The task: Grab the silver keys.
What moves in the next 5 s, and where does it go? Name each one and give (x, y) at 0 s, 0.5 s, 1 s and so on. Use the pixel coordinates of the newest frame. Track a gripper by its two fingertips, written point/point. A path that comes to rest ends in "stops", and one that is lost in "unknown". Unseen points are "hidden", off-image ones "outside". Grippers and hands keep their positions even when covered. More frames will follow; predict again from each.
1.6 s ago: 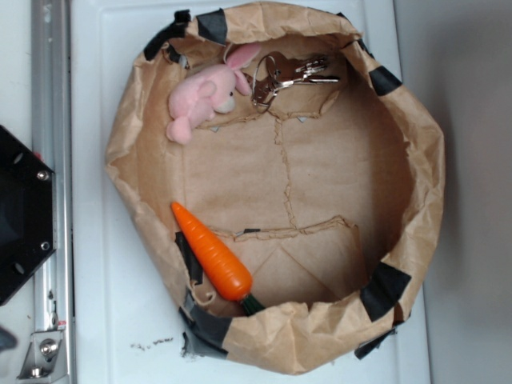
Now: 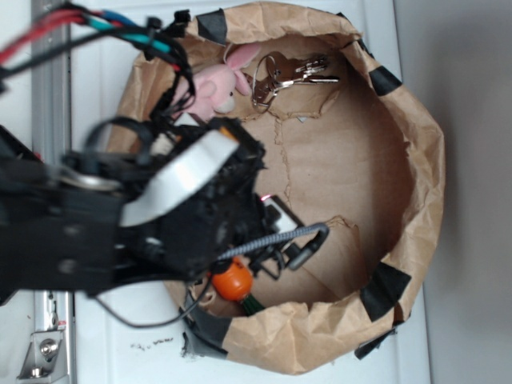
black robot gripper: (194, 146)/(265, 207) (280, 146)/(338, 207) (329, 144)/(380, 205) (322, 139)/(374, 200) (276, 102)/(333, 169) (247, 92)/(303, 157) (242, 88)/(301, 152) (237, 81)/(297, 140) (217, 82)/(282, 132) (201, 86)/(271, 131) (202, 85)/(273, 130)

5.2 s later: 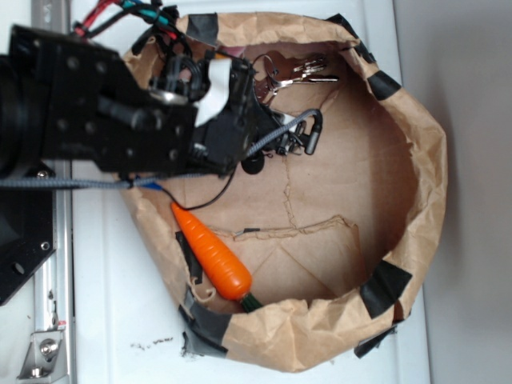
pink plush bunny: (203, 94) (199, 93) (193, 93) (187, 94) (196, 95) hidden (203, 96) stops
black robot gripper: (202, 86)/(274, 130) (202, 114)/(277, 140) (194, 118)/(271, 141) (172, 119)/(250, 147) (300, 107)/(363, 155) (347, 90)/(401, 155) (314, 85)/(370, 144) (274, 76)/(330, 134) (246, 68)/(307, 124) (240, 69)/(306, 117) (230, 70)/(297, 115)

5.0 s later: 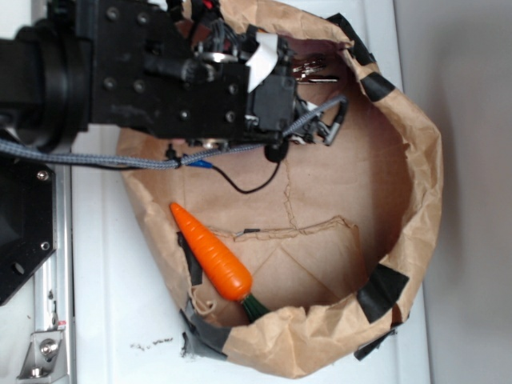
black robot gripper: (230, 70)/(297, 115) (219, 72)/(287, 113) (218, 70)/(288, 110) (225, 82)/(297, 109) (238, 86)/(310, 109) (248, 91)/(305, 110) (256, 99)/(282, 109) (271, 109)/(285, 115) (292, 120)/(304, 126) (285, 155)/(297, 162) (278, 190)/(291, 198)

